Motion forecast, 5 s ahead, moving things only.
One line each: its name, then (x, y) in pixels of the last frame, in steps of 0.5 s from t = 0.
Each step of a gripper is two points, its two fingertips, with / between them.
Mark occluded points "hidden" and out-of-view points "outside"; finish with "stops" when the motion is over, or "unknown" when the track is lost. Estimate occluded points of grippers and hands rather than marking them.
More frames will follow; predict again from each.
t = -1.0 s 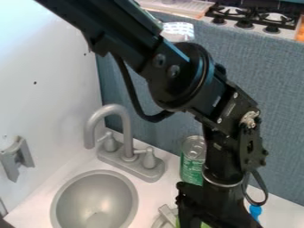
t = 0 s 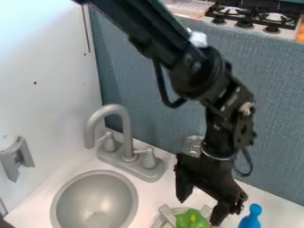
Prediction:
green toy bell pepper: (192, 223) (192, 223) (191, 223) (197, 224) (207, 226) hidden hidden hidden hidden hidden hidden
black robot gripper: (181, 201)/(214, 225) (178, 209)/(209, 226) (175, 214)/(198, 226) (186, 220)/(201, 226) (199, 226)/(212, 226) outside outside outside outside (211, 226)/(255, 226) (209, 224)/(252, 226)

